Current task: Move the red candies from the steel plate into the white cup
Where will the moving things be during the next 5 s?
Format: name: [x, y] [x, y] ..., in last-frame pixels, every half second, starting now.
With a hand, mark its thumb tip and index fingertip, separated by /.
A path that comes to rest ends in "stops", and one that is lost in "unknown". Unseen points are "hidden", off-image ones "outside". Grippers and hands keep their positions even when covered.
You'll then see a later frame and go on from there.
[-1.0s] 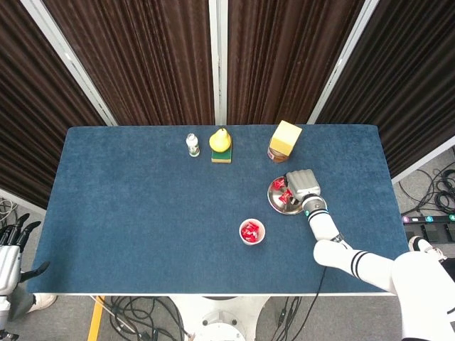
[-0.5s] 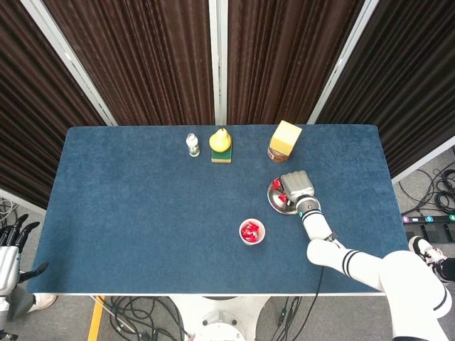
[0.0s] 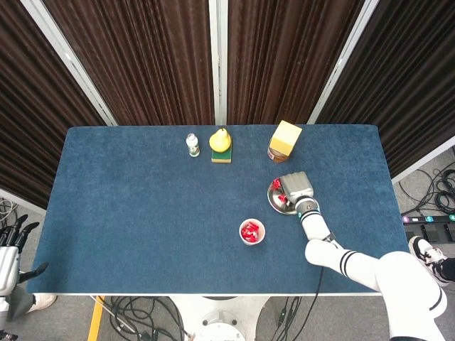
red wrapped candy: [283, 199] [276, 199] [259, 214] [251, 223] stops
red wrapped candy: [278, 183] hidden [279, 183] [279, 183] [279, 183] [279, 183] [279, 183] [278, 185] [277, 186] [274, 188] [267, 193]
right robot hand: [287, 203]/[281, 189] [279, 202]/[274, 190] [262, 217]/[256, 207] [255, 228]/[247, 216] [265, 217]/[257, 203] [286, 200]/[280, 183] [291, 193]/[285, 177] [285, 192]/[280, 178] [282, 192]/[279, 180] [279, 193]/[276, 181] [270, 198]/[266, 188]

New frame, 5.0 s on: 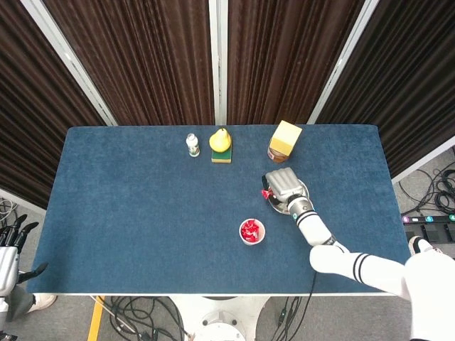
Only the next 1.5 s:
red wrapped candy: [267, 193] [255, 226] [252, 231] [251, 230]
right robot hand: [270, 198]/[266, 188] [257, 232]/[250, 223] [257, 237]/[248, 227] [261, 228]/[249, 214]

